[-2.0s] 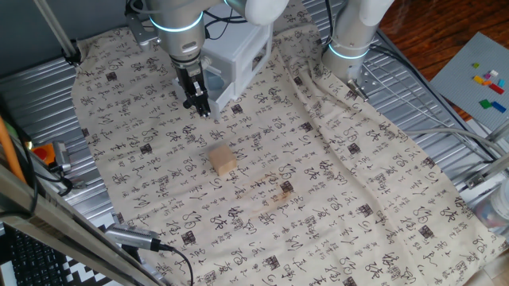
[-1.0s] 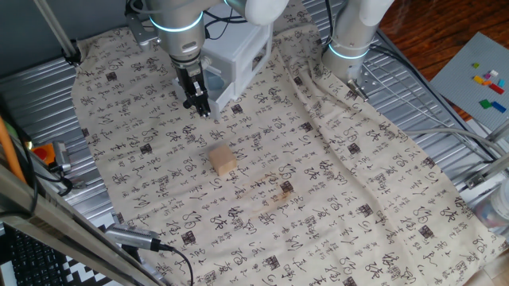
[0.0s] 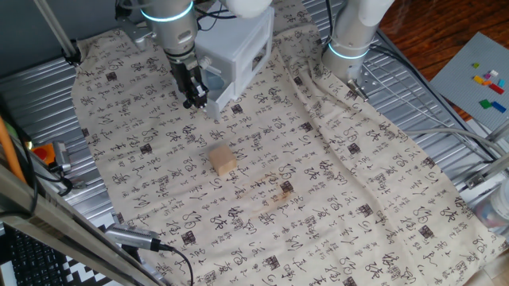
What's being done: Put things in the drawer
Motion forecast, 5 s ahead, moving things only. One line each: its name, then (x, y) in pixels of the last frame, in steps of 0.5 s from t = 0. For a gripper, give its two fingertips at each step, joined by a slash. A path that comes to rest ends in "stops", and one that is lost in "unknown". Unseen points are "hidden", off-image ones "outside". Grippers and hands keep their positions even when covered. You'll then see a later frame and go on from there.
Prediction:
gripper: (201, 110)/(192, 101) (198, 112)/(198, 112) (200, 137)/(200, 137) (206, 146)/(206, 146) (204, 148)/(204, 148) (205, 148)/(204, 147) (213, 156)/(207, 148) (225, 161)/(215, 148) stops

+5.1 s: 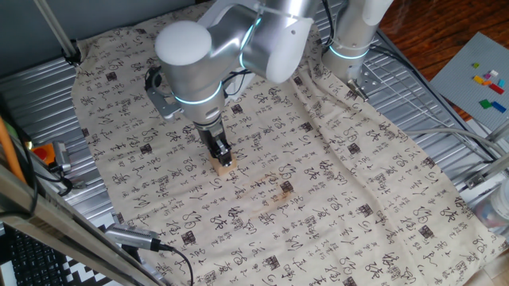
gripper: (224, 163)/(214, 149) (219, 147)/(207, 133) (214, 140)/(201, 127) (216, 143)/(204, 129) (222, 152)/(211, 137) (223, 154)/(211, 140) (223, 154)/(211, 140) (223, 156)/(212, 142) (222, 165)/(212, 150) (224, 167)/(214, 152) (225, 161)/(215, 147)

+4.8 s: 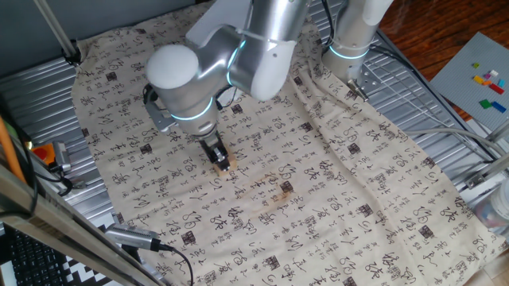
wooden cube: (224, 160) (223, 149) (220, 122) (219, 115) (219, 118) (217, 117) (211, 109) (204, 91) (208, 83) stops
gripper: (224, 166)/(215, 152) (225, 152)/(213, 140) (224, 124)/(211, 113) (222, 121)/(208, 111) (223, 121)/(209, 110) (221, 123)/(208, 110) (213, 113)/(201, 101) (206, 93)/(193, 82) (211, 85)/(197, 75) stops

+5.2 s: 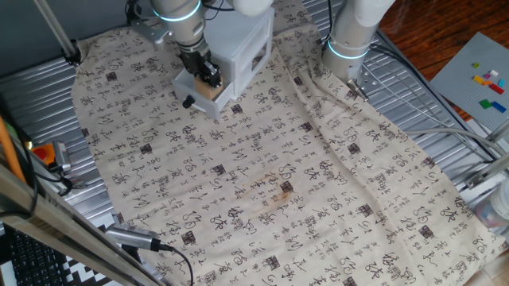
wooden cube: (208, 87) (209, 87) (209, 87) (209, 88) (209, 93) (210, 97) (211, 97) (211, 97) (211, 96) (213, 94) (216, 91)
gripper: (213, 88)/(199, 78) (213, 88)/(199, 79) (214, 89)/(199, 80) (213, 90)/(199, 82) (214, 90)/(198, 81) (205, 93)/(193, 85) (188, 102)/(187, 101) (188, 105)/(188, 105) (193, 105)/(193, 105) (197, 102)/(197, 102) (202, 97)/(202, 97)

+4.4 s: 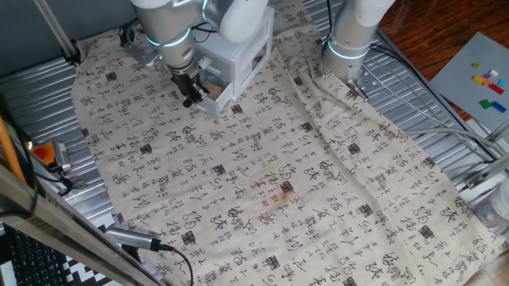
wooden cube: (212, 95) (215, 92) (218, 89) (219, 88) (219, 88) (219, 88) (221, 86) hidden hidden hidden hidden
white plastic drawer with black knob: (212, 84) (216, 81) (220, 77) (221, 75) (221, 75) (221, 75) (224, 72) (227, 69) (230, 67) stops
gripper: (196, 103)/(196, 103) (200, 99)/(200, 99) (206, 94)/(206, 94) (201, 95)/(201, 95) (192, 98)/(192, 98) (193, 100)/(193, 100) (198, 98)/(198, 98) (201, 94)/(201, 94) (201, 91)/(201, 91) (204, 90)/(204, 90) (196, 91)/(196, 91)

